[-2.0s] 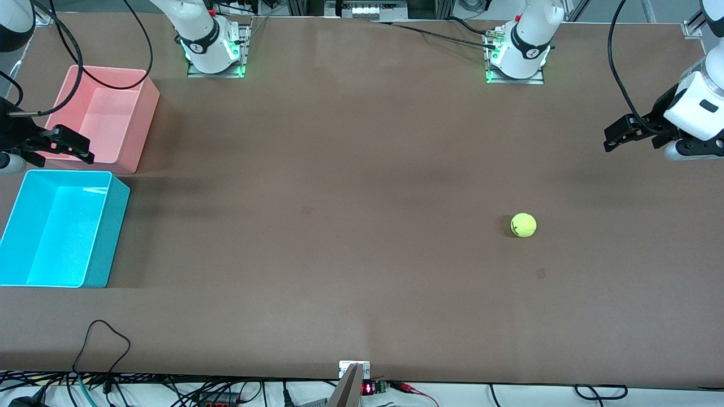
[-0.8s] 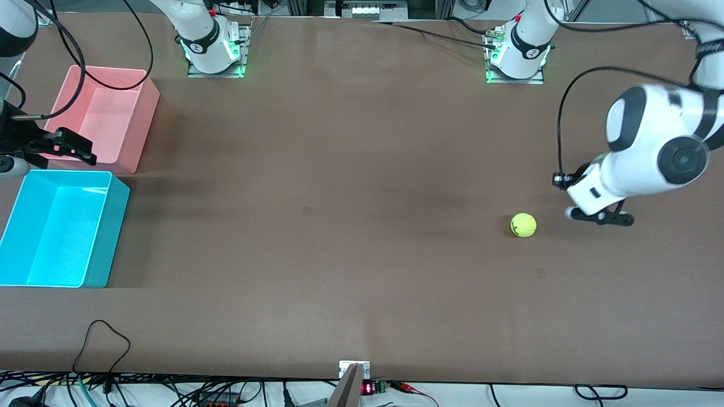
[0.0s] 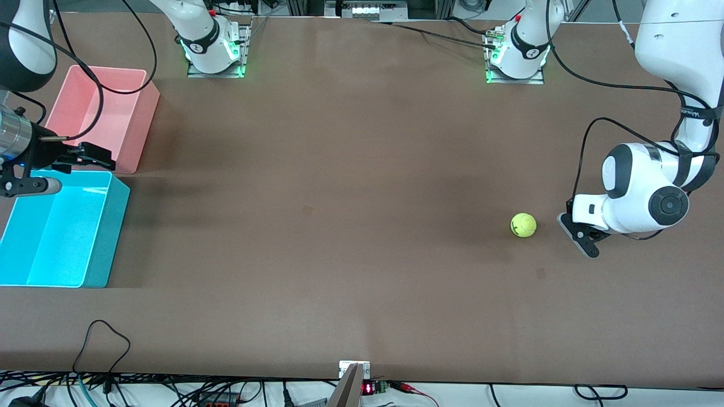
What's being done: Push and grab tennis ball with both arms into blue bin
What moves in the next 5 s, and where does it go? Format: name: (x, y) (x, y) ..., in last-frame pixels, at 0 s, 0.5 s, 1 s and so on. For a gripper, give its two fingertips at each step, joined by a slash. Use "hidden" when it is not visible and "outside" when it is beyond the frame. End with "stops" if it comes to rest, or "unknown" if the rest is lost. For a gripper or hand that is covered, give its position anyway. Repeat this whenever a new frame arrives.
yellow tennis ball: (523, 225) (523, 225) (523, 225) (452, 206) (376, 181) (320, 162) (287, 146) (279, 136) (284, 135) stops
robot's left gripper: (570, 221)/(570, 221) (588, 229)/(588, 230) (555, 230)/(555, 230) (491, 223)/(491, 224) (550, 231)/(550, 231) (562, 239)/(563, 241) (561, 226)/(582, 246) (566, 214)/(601, 241) (610, 231)/(657, 249) (639, 214)/(688, 214) (633, 182)/(679, 179)
robot's right gripper: (73, 170)/(113, 167) (84, 172)/(123, 169) (99, 166)/(137, 162) (129, 171)/(164, 165) (175, 171)/(206, 165) (214, 151)/(244, 146) (233, 147)/(261, 143) (239, 150)/(266, 145) (239, 152)/(267, 147) (261, 134)/(289, 124) (270, 132)/(296, 121)

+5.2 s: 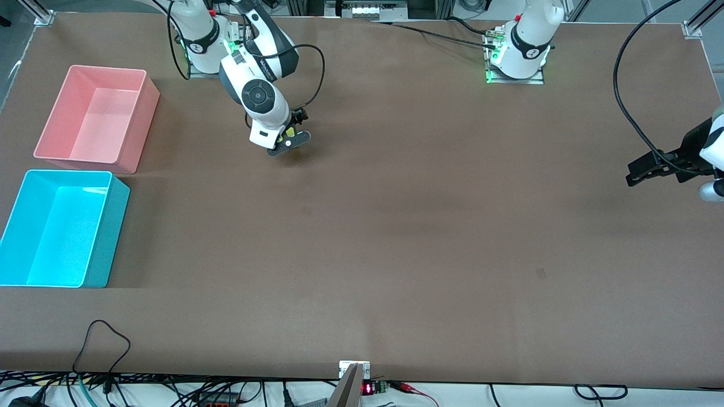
yellow tennis ball: (287, 135) (287, 135) (287, 135) (266, 150) (240, 168) (204, 184) (112, 188) (78, 192) (83, 196) (87, 198) (89, 196)
robot's left gripper: (630, 181)/(676, 178) (619, 170)/(664, 167) (611, 165)/(656, 165) (613, 166)/(658, 165) (612, 165)/(657, 165) (612, 165)/(657, 165) (612, 165)/(657, 164) (604, 159)/(649, 159) stops
robot's right gripper: (272, 134)/(298, 122) (275, 138)/(300, 126) (275, 137)/(300, 126) (279, 137)/(296, 130) (264, 162)/(282, 157) (194, 183)/(216, 180) (99, 184)/(124, 181) (69, 189)/(93, 188) (74, 196)/(96, 194) (79, 195)/(101, 193) (79, 192)/(101, 191)

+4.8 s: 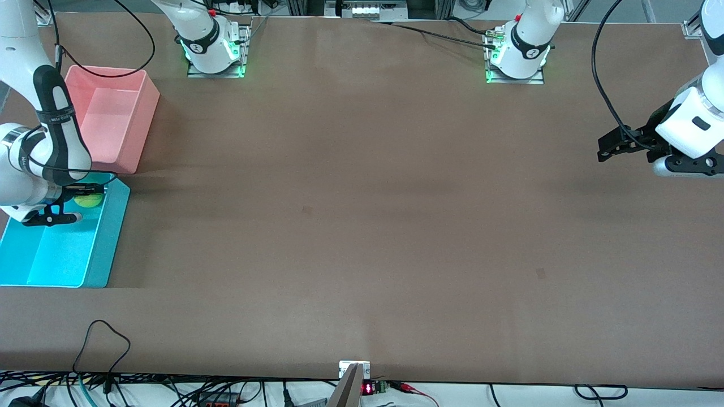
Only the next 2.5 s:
robot's right gripper: (80, 192)/(101, 191) (70, 194)/(101, 192) (44, 205)/(81, 202) (69, 194)/(112, 184) (78, 153)/(124, 146) (71, 151)/(118, 144)

